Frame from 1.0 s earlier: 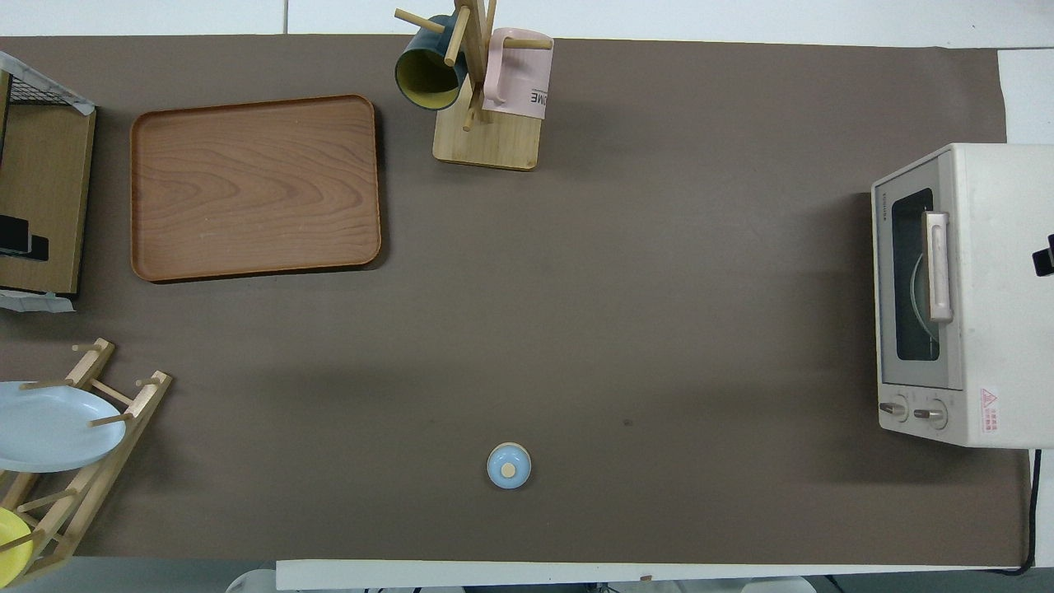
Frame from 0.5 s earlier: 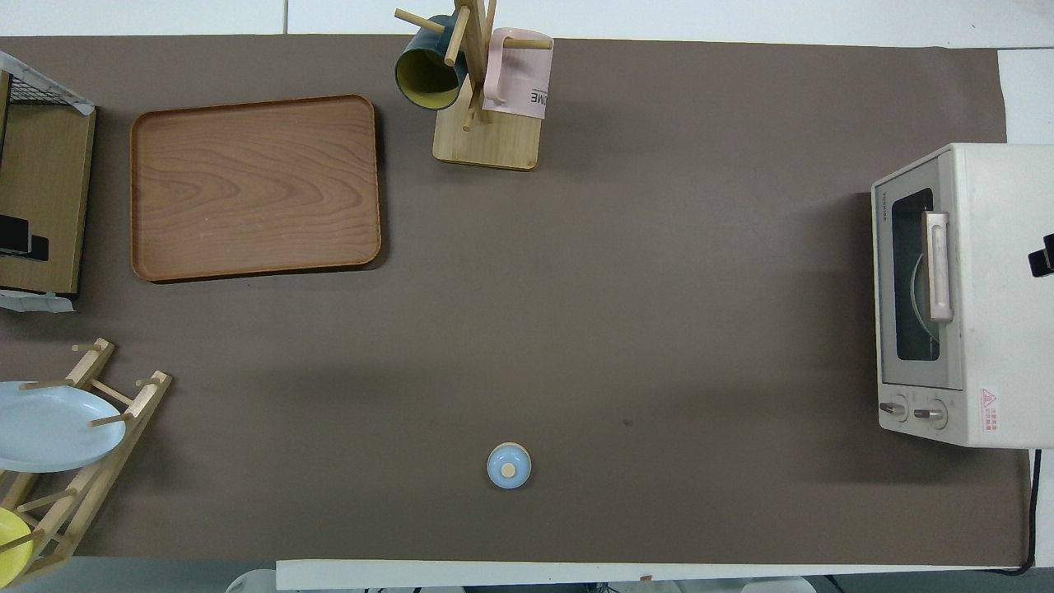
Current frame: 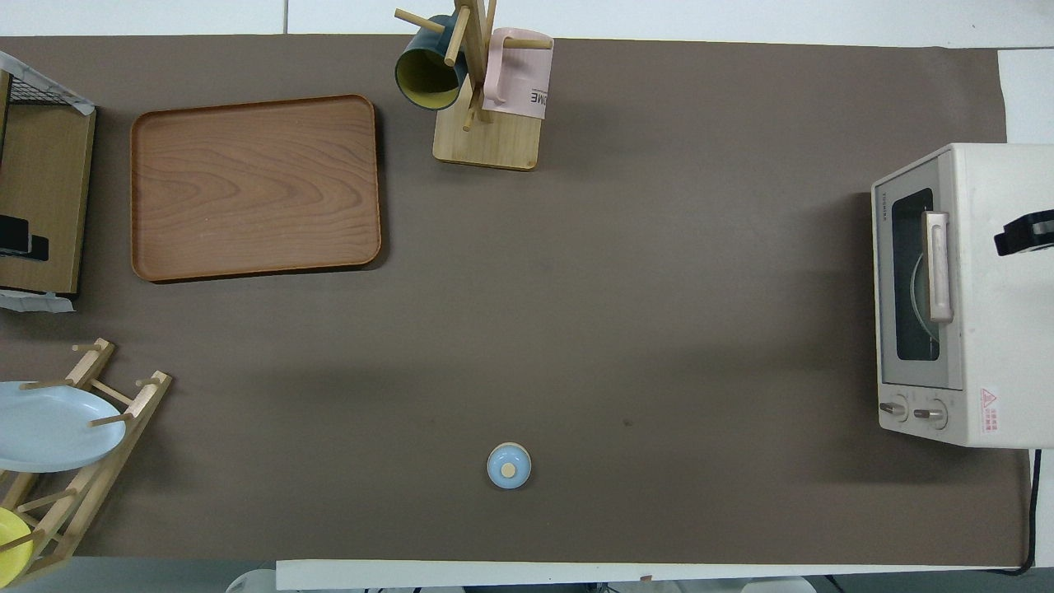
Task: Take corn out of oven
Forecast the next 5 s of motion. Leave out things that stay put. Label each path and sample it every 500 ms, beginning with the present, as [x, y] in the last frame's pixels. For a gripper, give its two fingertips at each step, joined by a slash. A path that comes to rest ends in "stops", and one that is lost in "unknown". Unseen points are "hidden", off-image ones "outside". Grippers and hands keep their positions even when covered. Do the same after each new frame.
toaster oven door: [917, 272] [917, 272] [910, 271] [877, 274] [832, 281] stops
light green plate: [962, 292] [962, 292] [962, 292] hidden [922, 298] [920, 298] [907, 298] [907, 298] hidden [618, 290] [521, 313]
yellow corn cob: hidden hidden hidden hidden [929, 303] [929, 303] hidden hidden hidden [626, 288] [527, 313]
robot's right gripper: [1040, 241]/[1001, 247] [948, 247]/[947, 247] [937, 258]/[936, 258] [845, 243]/[845, 243] [763, 241]/[763, 241] [776, 220]/[737, 225] [865, 259]/[820, 264] [864, 280]/[831, 283] [837, 276]/[834, 277] [644, 275]/[642, 275] [438, 321]/[436, 321]

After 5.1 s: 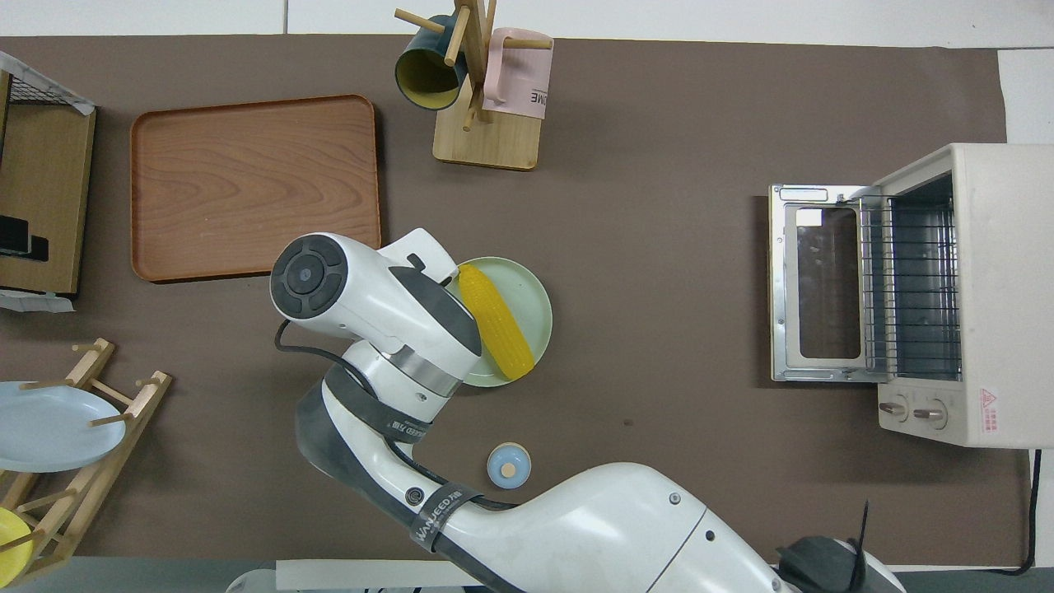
toaster oven door: [827, 283] [827, 283] [827, 283] [827, 283] [827, 283] [854, 280] [913, 272] stops
yellow corn cob: [494, 321] [488, 321] [484, 321] [484, 321] [486, 318] [444, 285] [318, 200] [259, 146] [271, 157] stops
robot's left gripper: [33, 250]/outside [45, 273]/outside [218, 275]/[140, 289] [425, 280]/[365, 307] [500, 299]/[452, 325] [476, 273]/[443, 290] [303, 190]/[265, 197] [279, 141]/[230, 142] [177, 149]/[100, 156] [28, 226]/outside [38, 249]/outside
robot's right gripper: [427, 318]/[425, 318] [435, 302]/[396, 296] [618, 224]/[579, 219] [733, 262]/[731, 262] [759, 270]/[758, 270] [780, 265]/[779, 265] [905, 261]/[902, 262] [947, 261]/[916, 266] outside/[1051, 270] outside/[1048, 269] outside/[1039, 272]

